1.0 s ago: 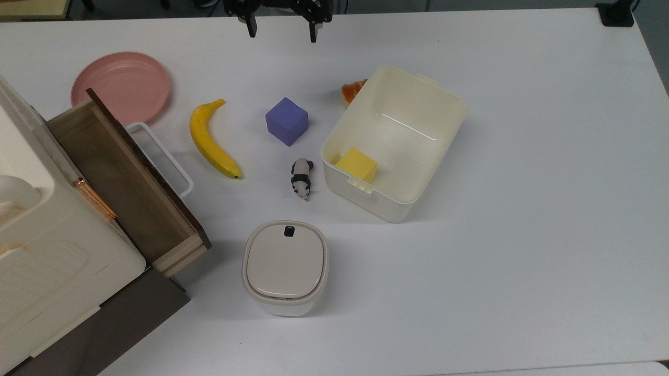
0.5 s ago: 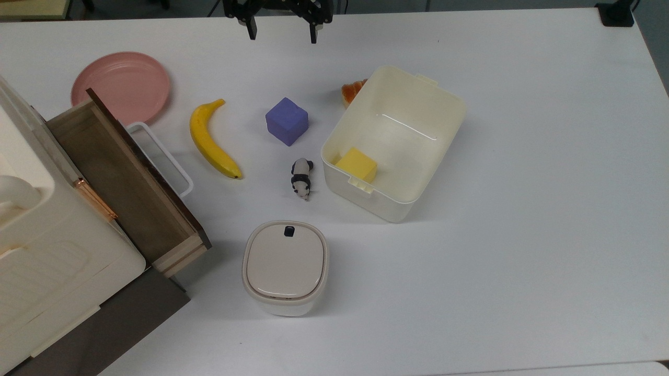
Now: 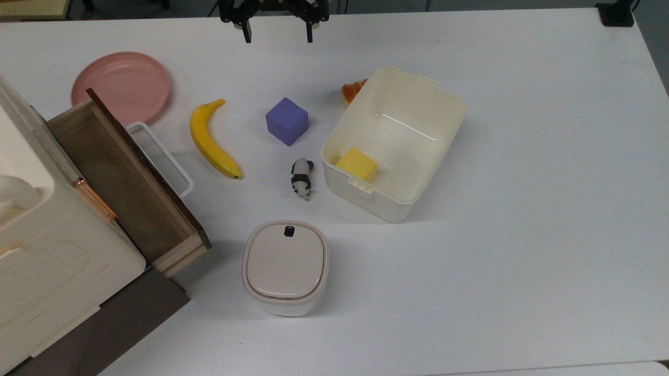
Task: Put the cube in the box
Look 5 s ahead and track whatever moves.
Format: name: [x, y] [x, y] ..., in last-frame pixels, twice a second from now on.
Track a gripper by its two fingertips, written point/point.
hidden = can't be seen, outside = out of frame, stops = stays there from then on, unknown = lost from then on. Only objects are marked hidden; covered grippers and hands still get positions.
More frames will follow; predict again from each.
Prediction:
purple cube: [286, 121] [286, 121] [286, 121] [286, 121] [286, 121] [286, 121] [286, 121] [285, 122] [290, 114] [320, 107] [379, 138]
gripper: [251, 39]/[307, 39] [250, 44]/[306, 42] [242, 64]/[290, 76] [248, 86]/[290, 102] [265, 105]/[303, 124] [267, 104]/[304, 124] [270, 108]/[304, 127] [276, 116]/[298, 128] [273, 103]/[297, 113] [314, 91]/[344, 98] [357, 81]/[409, 87]

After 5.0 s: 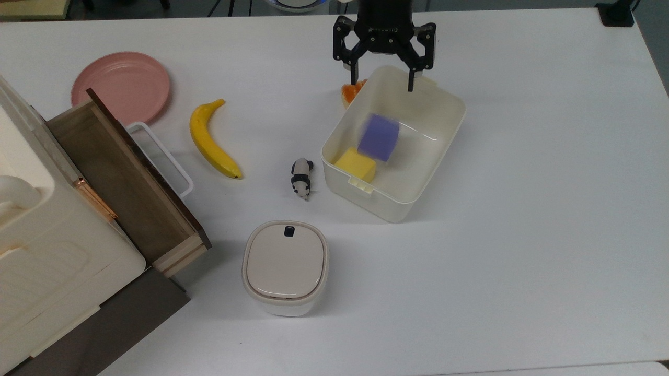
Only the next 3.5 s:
purple cube: [378, 138] [383, 129] stops
gripper: [358, 82]/[409, 87] [355, 80]/[409, 86] [280, 53]/[333, 64] [257, 39]/[311, 48] [264, 58]/[316, 64] [266, 56]/[319, 62] [258, 52]/[313, 58] [252, 52]/[308, 57]

